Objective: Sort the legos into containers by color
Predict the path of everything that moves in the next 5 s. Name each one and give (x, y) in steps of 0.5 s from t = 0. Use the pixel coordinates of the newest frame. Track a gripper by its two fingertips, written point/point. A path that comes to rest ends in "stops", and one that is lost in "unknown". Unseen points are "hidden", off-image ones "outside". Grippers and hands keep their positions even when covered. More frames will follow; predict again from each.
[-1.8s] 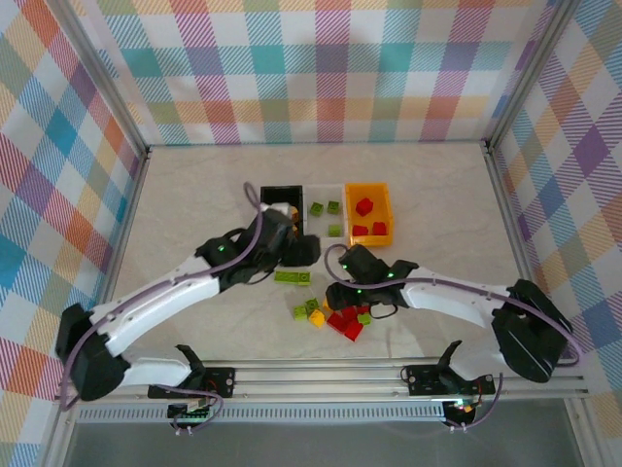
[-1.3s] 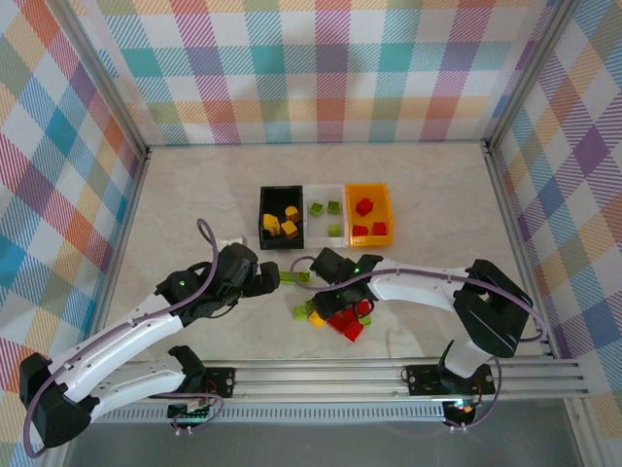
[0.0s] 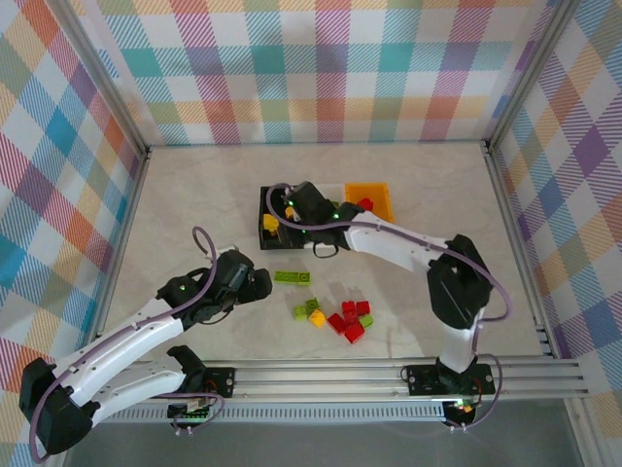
small green lego brick: (304, 278) (304, 278) (304, 278) hidden hidden hidden hidden hidden hidden (332, 215) (332, 215)
robot's left gripper: (227, 288)/(262, 279) (226, 292)/(261, 284) (256, 292)/(290, 289) (292, 269)/(319, 271) (313, 281)/(336, 285) (313, 283)/(325, 286) (313, 244)/(323, 244) (323, 207)/(342, 207) (295, 214)/(331, 212) (248, 279)/(283, 274) (247, 279)/(282, 274)
robot's right gripper: (286, 233)/(299, 229) (271, 210)/(293, 206) (305, 228)/(331, 224) (334, 248)/(361, 245) (353, 245)/(380, 245) (358, 248)/(386, 249) (362, 248)/(390, 250) (363, 257)/(391, 258) (343, 286)/(369, 283) (334, 305)/(357, 300) (343, 306)/(354, 303)

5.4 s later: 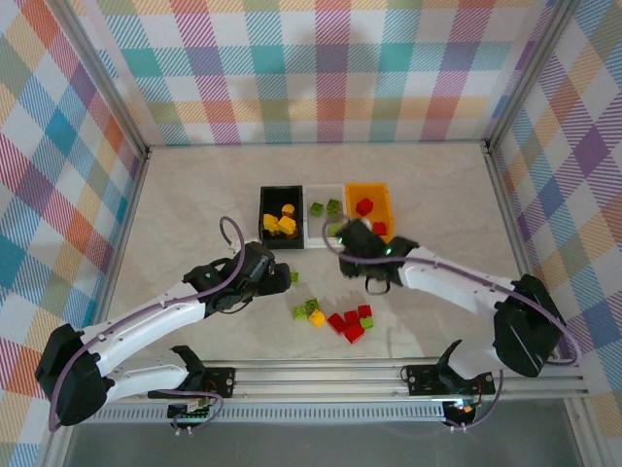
long green lego brick: (286, 277) (286, 277) (286, 277) hidden hidden hidden hidden (317, 229) stops
robot's left gripper: (247, 279)/(282, 274) (248, 281)/(283, 276) (264, 288)/(297, 288) (269, 272)/(302, 273) (278, 271)/(300, 273) (293, 243)/(315, 244) (314, 211)/(344, 212) (286, 218)/(323, 216) (220, 274)/(258, 267) (210, 276)/(248, 267) (210, 276)/(248, 267)
robot's right gripper: (347, 262)/(358, 260) (355, 203)/(370, 205) (344, 213)/(369, 213) (350, 242)/(376, 242) (356, 237)/(383, 237) (362, 241)/(390, 243) (365, 251)/(393, 254) (337, 298)/(360, 292) (309, 325)/(329, 310) (310, 323)/(324, 311) (313, 319)/(321, 313)

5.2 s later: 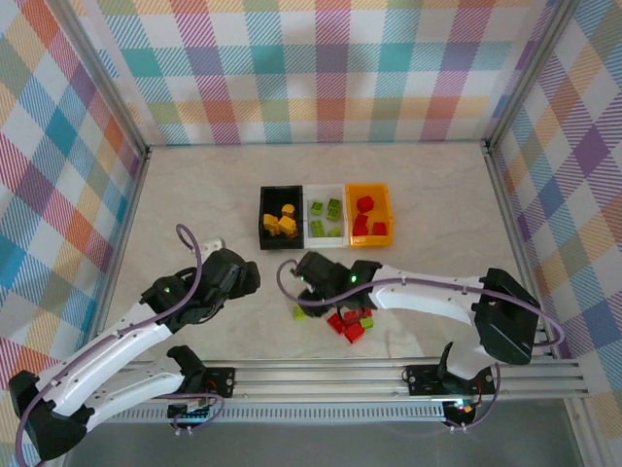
red lego brick: (337, 323) (337, 323) (337, 323) (337, 323) (337, 323) hidden hidden hidden hidden (363, 215) (363, 215)
robot's left gripper: (211, 279)/(248, 270) (223, 291)/(257, 282) (234, 292)/(268, 284) (235, 293)/(269, 286) (234, 292)/(268, 285) (233, 293)/(267, 285) (233, 292)/(268, 284) (245, 286)/(280, 281) (309, 297)/(339, 313) (350, 327)/(364, 345) (347, 330)/(354, 339)
robot's right gripper: (306, 302)/(314, 295) (278, 206)/(287, 204) (283, 211)/(306, 207) (328, 308)/(351, 299) (324, 322)/(340, 309) (330, 323)/(337, 317) (343, 247)/(353, 245) (352, 208)/(365, 209) (358, 215)/(384, 219) (368, 226)/(394, 232) (371, 223)/(397, 229)

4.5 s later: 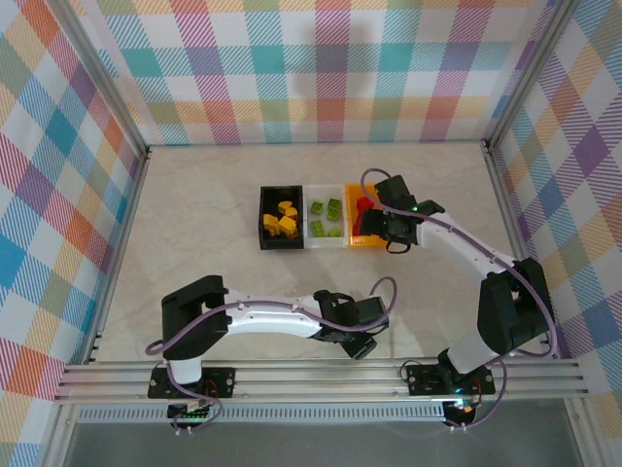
robot's left gripper: (350, 327)/(364, 345) (347, 330)/(354, 339) (335, 285)/(343, 292) (352, 210)/(361, 212) (358, 192)/(382, 194) (324, 212)/(359, 213) (259, 273)/(293, 270) (243, 279)/(277, 274) (240, 285)/(274, 279) (235, 289)/(269, 282) (233, 289)/(268, 282)
robot's right gripper: (368, 226)/(394, 232) (371, 223)/(397, 229) (373, 229)/(399, 236) (378, 243)/(404, 252) (377, 260)/(402, 268) (359, 281)/(384, 285) (355, 303)/(374, 304) (370, 306)/(380, 306) (363, 217)/(373, 218) (352, 204)/(376, 206) (334, 275)/(359, 269)

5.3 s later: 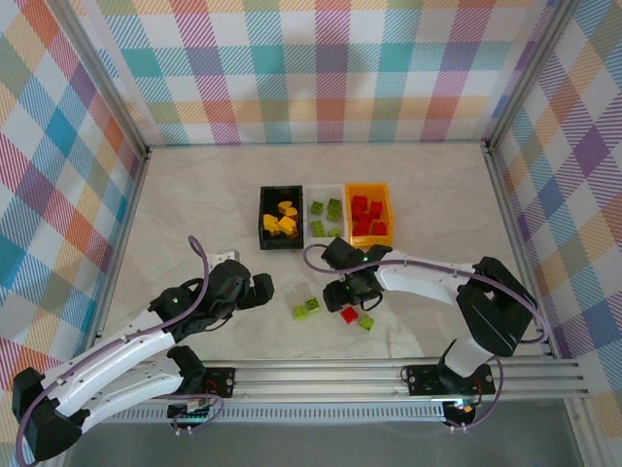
small red lego brick: (349, 315) (349, 315) hidden hidden (371, 196) (371, 196) (371, 196) (371, 196) hidden hidden hidden
small green lego brick: (365, 323) (365, 323) (365, 323) (365, 323) (365, 323) (365, 323) (365, 323) hidden hidden (333, 225) (333, 225)
robot's left gripper: (231, 290)/(266, 283) (229, 293)/(264, 285) (230, 293)/(265, 286) (231, 293)/(266, 287) (233, 294)/(268, 288) (233, 293)/(268, 287) (233, 294)/(268, 289) (233, 294)/(268, 289) (237, 294)/(273, 292) (256, 293)/(290, 296) (286, 305)/(312, 316)
robot's right gripper: (333, 303)/(356, 295) (341, 316)/(354, 311) (343, 276)/(353, 273) (358, 194)/(368, 195) (353, 209)/(378, 213) (357, 314)/(383, 313) (365, 325)/(378, 324) (334, 277)/(346, 276) (317, 209)/(328, 210) (315, 206)/(339, 208) (328, 218)/(353, 221)

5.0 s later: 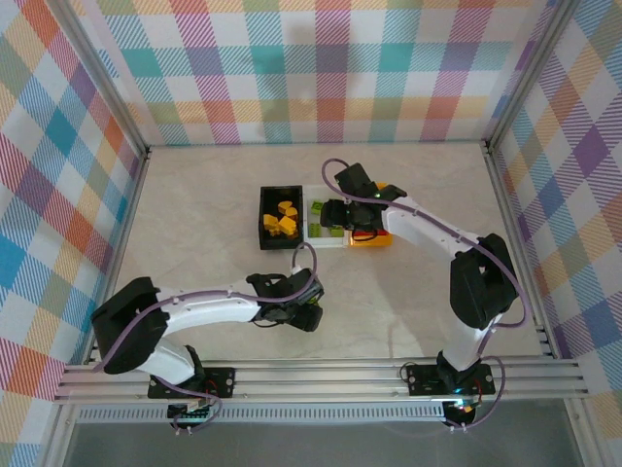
small green lego brick: (312, 306) (311, 304) (310, 302) (310, 301) (310, 301) (310, 301) hidden hidden hidden (316, 219) (315, 220)
robot's left gripper: (286, 305)/(312, 316) (291, 304)/(306, 311) (289, 299)/(301, 305) (312, 220)/(325, 222) (324, 194)/(345, 195) (274, 198)/(310, 194) (198, 277)/(234, 265) (193, 284)/(229, 269) (197, 276)/(232, 260) (196, 265)/(231, 249) (183, 226)/(219, 214)
robot's right gripper: (329, 218)/(353, 221) (334, 212)/(360, 216) (344, 215)/(369, 220) (357, 242)/(383, 247) (350, 272)/(375, 274) (327, 284)/(352, 283) (301, 294)/(324, 290) (305, 302)/(315, 300) (311, 226)/(321, 225) (308, 205)/(333, 205) (342, 211)/(378, 209)

